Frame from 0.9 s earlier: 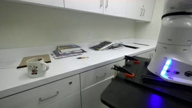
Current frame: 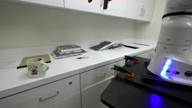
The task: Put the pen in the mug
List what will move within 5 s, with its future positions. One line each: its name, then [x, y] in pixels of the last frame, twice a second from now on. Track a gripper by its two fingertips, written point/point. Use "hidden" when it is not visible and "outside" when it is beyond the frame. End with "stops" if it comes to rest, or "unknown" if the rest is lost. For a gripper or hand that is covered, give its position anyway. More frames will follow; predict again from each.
orange and black pen: [83, 58] [83, 58] [83, 58] [83, 58] [83, 58] [83, 58] [83, 58] [83, 58] [83, 58] [82, 57] [78, 55]
gripper: [104, 9]/[91, 2] [92, 29]/[79, 26] [89, 37]/[79, 35] [89, 38]/[80, 36] [88, 41]/[81, 38] [83, 49]/[79, 46] [84, 52]/[82, 50] [84, 55]/[84, 53] [84, 58]/[83, 56] [83, 58]/[83, 57] [81, 56]/[80, 56]

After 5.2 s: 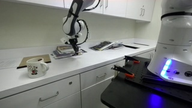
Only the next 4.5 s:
orange and black pen: [77, 54] [69, 49] [68, 42] [61, 43] hidden [39, 47] [39, 52] [38, 57] [38, 61] [37, 65]
gripper: [77, 54]/[77, 54] [69, 50]/[69, 49] [69, 43]/[68, 43] [61, 44]/[60, 43] [47, 45]/[45, 45] [40, 47]/[38, 47] [40, 53]/[38, 53] [40, 57]/[37, 57] [43, 54]/[31, 52] [45, 47]/[30, 43]

